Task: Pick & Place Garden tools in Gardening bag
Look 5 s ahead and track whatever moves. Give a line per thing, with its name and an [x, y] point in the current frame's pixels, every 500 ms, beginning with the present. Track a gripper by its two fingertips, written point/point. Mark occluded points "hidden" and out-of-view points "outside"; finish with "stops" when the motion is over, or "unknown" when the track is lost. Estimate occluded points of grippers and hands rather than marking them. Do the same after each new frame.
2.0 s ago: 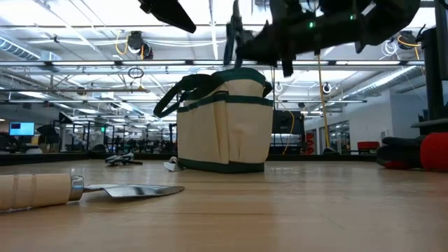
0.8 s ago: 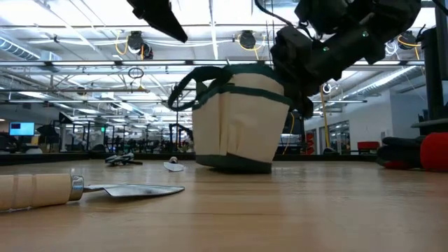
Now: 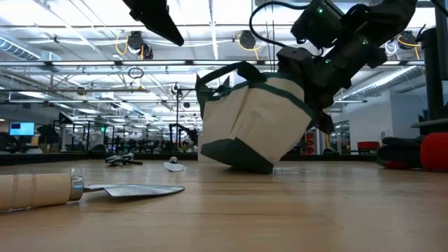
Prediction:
beige and green gardening bag: [253, 120] [260, 120] [249, 119] [239, 118] [233, 118] stops
narrow wooden-handled trowel: [174, 165] [174, 165] [174, 165] [174, 165] [174, 165] [174, 165] [174, 165] [174, 165] [174, 165] [186, 164] [187, 165]
robot's left gripper: [183, 44]/[183, 43] [183, 44]/[183, 43] [183, 45]/[183, 43] [169, 56]/[168, 56] [146, 76]/[139, 77] [140, 116]/[130, 119] [153, 115]/[142, 117] [171, 135]/[161, 138] [180, 148]/[169, 153] [184, 157]/[174, 162] [189, 155]/[176, 161]
robot's right gripper: [278, 130]/[280, 132] [276, 130]/[279, 134] [256, 106]/[260, 115] [241, 66]/[242, 78] stops

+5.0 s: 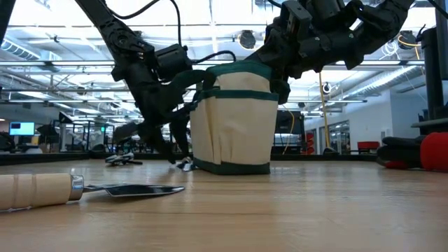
beige and green gardening bag: [233, 118] [234, 118] [235, 118] [235, 118] [240, 117] [242, 117] [244, 117] [246, 117] [249, 117] stops
narrow wooden-handled trowel: [187, 165] [185, 165] [184, 165] [184, 165] [188, 164] [190, 164] [189, 164] [186, 163] [184, 163] [178, 155] [169, 141]
robot's left gripper: [189, 155]/[176, 161] [191, 154]/[178, 161] [193, 154]/[180, 162] [189, 159]/[176, 166] [176, 165]/[172, 166] [171, 168]/[168, 169] [188, 160]/[183, 163] [189, 159]/[177, 166] [172, 167]/[159, 171] [166, 169]/[162, 170] [164, 149]/[159, 151]
robot's right gripper: [242, 68]/[242, 79] [242, 68]/[242, 79] [242, 68]/[242, 79] [242, 67]/[242, 78] [242, 67]/[242, 78] [244, 63]/[243, 75] [244, 63]/[243, 75] [244, 63]/[243, 75] [244, 63]/[243, 75] [244, 63]/[243, 75] [243, 57]/[242, 69]

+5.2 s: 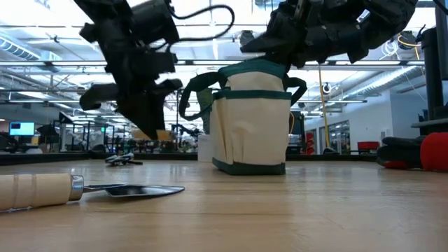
narrow wooden-handled trowel: [166, 135] [151, 117] [153, 94] [182, 67] [205, 63] [225, 58] [237, 54] [239, 60] [241, 66] [251, 65] [253, 69]
robot's left gripper: [163, 135]/[158, 137] [148, 117]/[142, 119] [144, 96]/[136, 100] [187, 55]/[182, 62] [210, 44]/[207, 51] [218, 48]/[215, 55] [221, 45]/[218, 53] [222, 50]/[218, 59] [218, 49]/[215, 63] [211, 67]/[213, 73] [213, 76]/[220, 73]
robot's right gripper: [244, 51]/[242, 63] [248, 45]/[246, 57] [255, 39]/[251, 54] [257, 38]/[253, 52] [247, 40]/[246, 53] [244, 49]/[244, 59] [244, 55]/[244, 58] [247, 65]/[247, 65] [252, 66]/[252, 66] [267, 56]/[267, 56] [258, 63]/[258, 63]

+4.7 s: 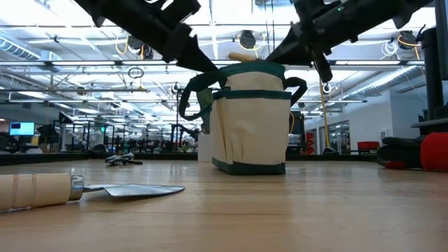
narrow wooden-handled trowel: [258, 62] [250, 73] hidden hidden hidden hidden hidden hidden hidden hidden hidden
robot's left gripper: [215, 70]/[218, 71] [215, 71]/[223, 66] [215, 71]/[222, 68] [212, 78]/[218, 77] [210, 91]/[212, 89] [219, 100]/[221, 99] [219, 105]/[220, 105] [201, 107]/[201, 108] [197, 107]/[198, 107] [203, 103]/[203, 103] [202, 104]/[203, 104]
robot's right gripper: [267, 59]/[267, 59] [257, 73]/[257, 73] [257, 90]/[257, 90] [265, 98]/[265, 98] [265, 91]/[265, 91] [264, 89]/[264, 89] [264, 90]/[264, 90] [265, 91]/[265, 91] [273, 106]/[273, 106] [268, 116]/[269, 117] [264, 112]/[270, 121]

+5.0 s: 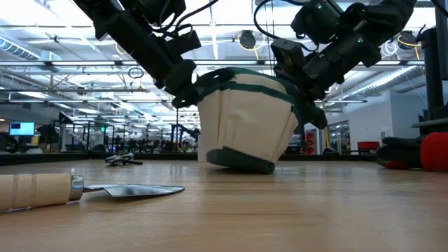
beige and green gardening bag: [247, 120] [242, 120] [241, 120] [237, 121] [232, 121] stops
robot's left gripper: [202, 104]/[203, 104] [197, 108]/[198, 109] [196, 110]/[197, 111] [189, 109]/[190, 109] [174, 119]/[174, 120] [179, 110]/[180, 114] [160, 91]/[156, 96] [139, 103]/[131, 107] [138, 107]/[128, 110] [114, 130]/[102, 132] [121, 143]/[110, 146]
robot's right gripper: [264, 112]/[270, 121] [250, 82]/[256, 99] [255, 44]/[256, 62] [258, 49]/[260, 65] [263, 59]/[265, 74] [263, 59]/[265, 74] [263, 59]/[265, 74] [265, 56]/[266, 72] [267, 58]/[268, 73] [270, 61]/[267, 72] [268, 69]/[266, 75]

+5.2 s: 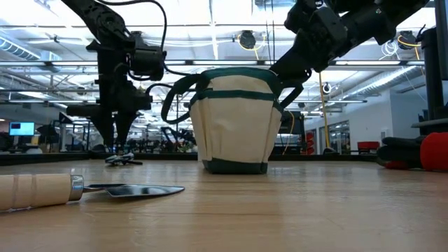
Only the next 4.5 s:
dark green pruning shears: [122, 160] [122, 160] [122, 160] [121, 161] [118, 159] [135, 134] [135, 117] [120, 109] [137, 65] [159, 24]
robot's left gripper: [122, 144]/[110, 147] [125, 149]/[113, 152] [125, 152]/[112, 156] [119, 162]/[106, 165] [111, 164]/[106, 165] [132, 143]/[128, 143] [138, 113]/[134, 113] [96, 124]/[91, 124] [132, 84]/[126, 82] [167, 18]/[161, 15]
robot's right gripper: [270, 72]/[267, 78] [270, 72]/[267, 78] [270, 72]/[267, 78] [269, 72]/[267, 78] [268, 70]/[266, 76] [269, 70]/[266, 76] [268, 69]/[266, 76] [267, 68]/[266, 75] [266, 65]/[263, 71] [251, 32]/[248, 39]

